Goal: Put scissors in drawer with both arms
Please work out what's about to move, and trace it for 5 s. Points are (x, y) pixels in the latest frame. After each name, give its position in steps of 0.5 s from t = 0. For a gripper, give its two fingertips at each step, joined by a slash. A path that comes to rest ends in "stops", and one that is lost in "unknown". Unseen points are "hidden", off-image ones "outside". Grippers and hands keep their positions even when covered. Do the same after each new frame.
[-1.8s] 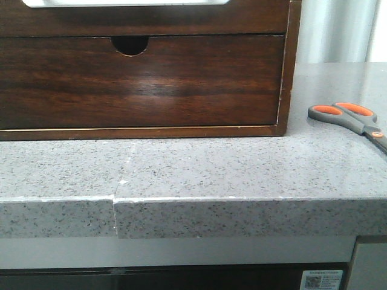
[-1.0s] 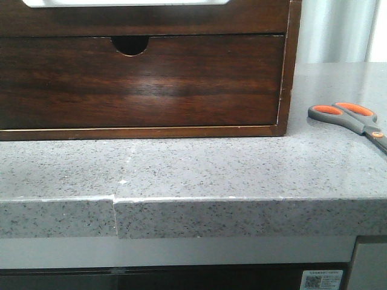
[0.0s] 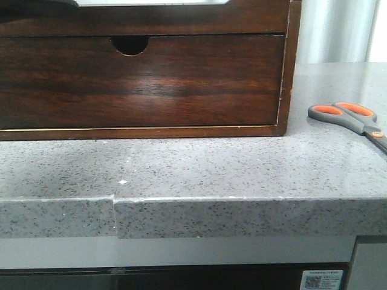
wooden drawer with white handle: (142, 16) (142, 16) (143, 15) (147, 14) (155, 16) (164, 23) (168, 26) (171, 29) stops
left gripper: (77, 7)/(74, 0) (76, 4)/(74, 0) (71, 2)/(70, 0) outside outside outside outside outside outside outside outside

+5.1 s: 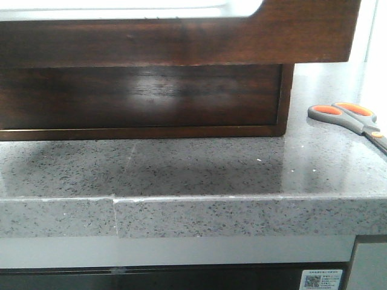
right gripper: outside outside outside outside outside (382, 102)/(386, 94) (366, 133)/(386, 122) (365, 143)/(386, 131) (374, 143)/(385, 135) outside outside

